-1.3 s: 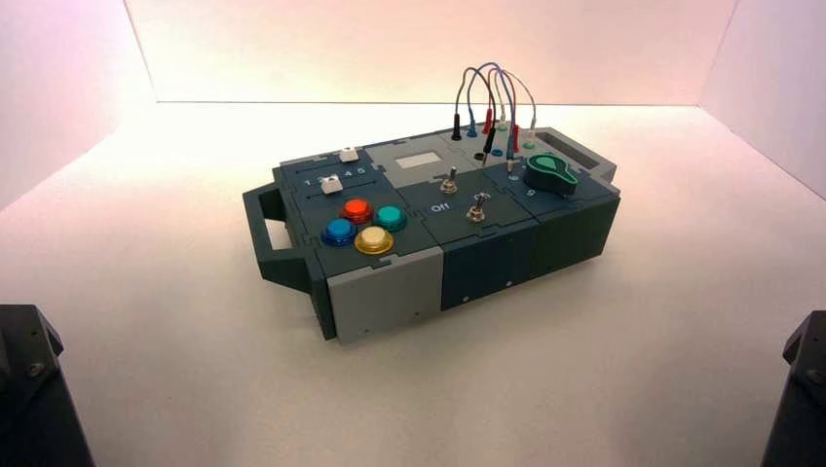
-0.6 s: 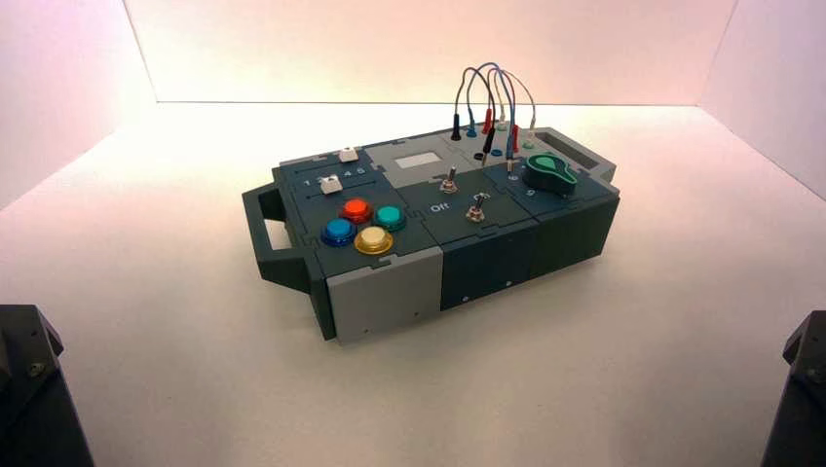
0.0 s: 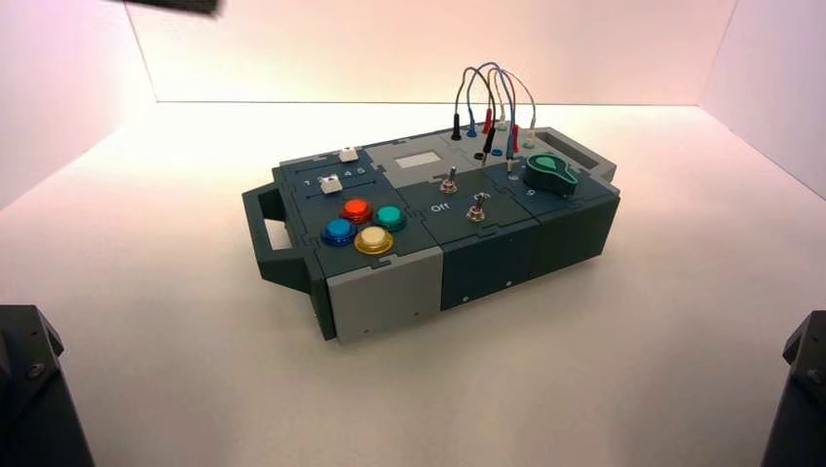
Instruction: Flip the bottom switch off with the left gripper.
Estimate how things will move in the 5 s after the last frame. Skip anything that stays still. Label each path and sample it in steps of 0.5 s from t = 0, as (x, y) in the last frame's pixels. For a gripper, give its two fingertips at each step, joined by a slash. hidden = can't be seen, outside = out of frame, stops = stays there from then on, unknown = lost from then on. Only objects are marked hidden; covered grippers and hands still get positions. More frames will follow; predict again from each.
control box with buttons and wires: (436, 219) (436, 219) (436, 219) (436, 219) (436, 219) (441, 229) (454, 224) (463, 217) stops
metal toggle switch: (478, 209) (478, 209) (478, 209) (478, 209) (478, 209) (478, 221) (468, 221) (459, 212) stops
robot's left gripper: outside (241, 101)/(242, 101) (367, 210)/(367, 210) (357, 285)/(357, 286) (357, 305)/(357, 306) (364, 313)/(364, 313) (341, 274)/(341, 274) (335, 237)/(335, 237) outside (230, 25)/(230, 26) (233, 22)/(233, 22)
robot's right gripper: outside outside (506, 49)/(507, 49) (480, 78)/(481, 78) (477, 128)/(478, 128) (493, 140)/(493, 140) (506, 147)/(507, 147) (512, 143)/(513, 143) (528, 21)/(529, 21) outside (649, 111)/(650, 111)

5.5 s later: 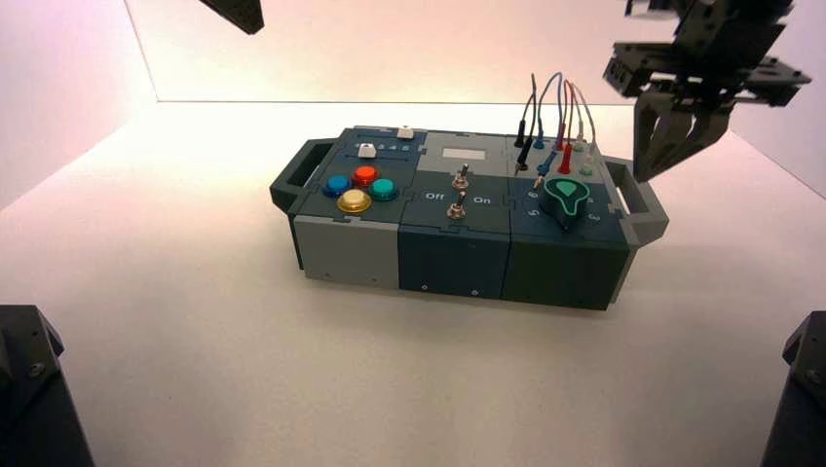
robot's left gripper: (235, 20)/(235, 20) (266, 55)/(266, 55) (315, 33)/(315, 33) (447, 117)/(447, 118) (464, 130)/(464, 130) (488, 165)/(488, 165) (491, 185)/(491, 186) (485, 196)/(485, 197) (475, 207)/(475, 207) (474, 204)/(474, 204) (488, 194)/(488, 194)
robot's right gripper: (648, 170)/(649, 170) (641, 194)/(642, 194) (629, 209)/(629, 209) (626, 208)/(627, 208) (624, 208)/(624, 208) (618, 208)/(619, 208) (618, 208)/(618, 208) stops

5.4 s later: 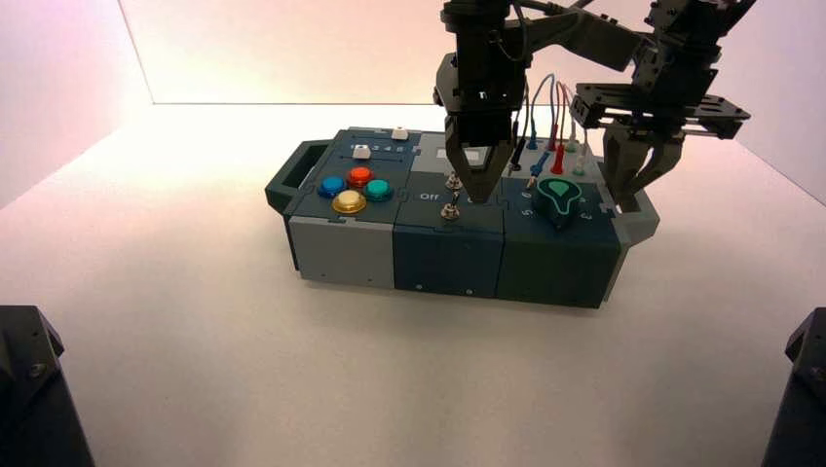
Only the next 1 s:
robot's left gripper: (486, 195)/(486, 195) (470, 202)/(470, 202) (425, 180)/(425, 180)

